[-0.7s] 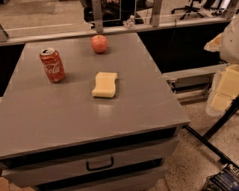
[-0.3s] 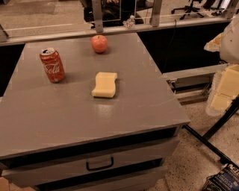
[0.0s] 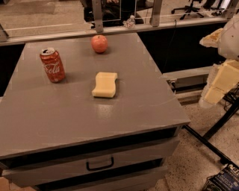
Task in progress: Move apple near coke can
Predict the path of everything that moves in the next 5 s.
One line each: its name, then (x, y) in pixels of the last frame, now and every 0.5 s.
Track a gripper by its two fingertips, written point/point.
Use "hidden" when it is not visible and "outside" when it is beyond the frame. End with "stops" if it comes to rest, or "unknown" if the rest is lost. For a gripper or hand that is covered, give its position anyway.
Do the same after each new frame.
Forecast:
robot gripper with yellow fingers: (203, 105)/(201, 43) (187, 89)/(192, 32) (169, 76)/(183, 28) (149, 64)/(172, 25) (144, 60)/(170, 24) (133, 60)/(160, 30) (122, 59)/(149, 32) (112, 58)/(138, 33) (103, 57)/(127, 33) (96, 54)/(118, 33) (94, 50)/(109, 34)

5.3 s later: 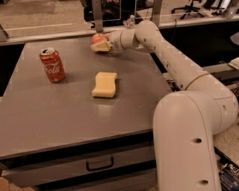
red apple: (100, 43) (99, 39) (98, 40) (93, 43) (81, 44) (79, 50) (77, 57) (74, 63) (72, 68) (73, 70) (74, 71)
robot gripper with yellow fingers: (92, 47)/(102, 35) (92, 44)/(100, 32) (92, 46)/(99, 32) (88, 49)/(95, 34) (77, 50)/(83, 34) (74, 57)/(80, 41) (71, 63)/(77, 48) (69, 70)/(75, 54) (66, 76)/(72, 59) (69, 83)/(76, 54) (76, 83)/(85, 49)

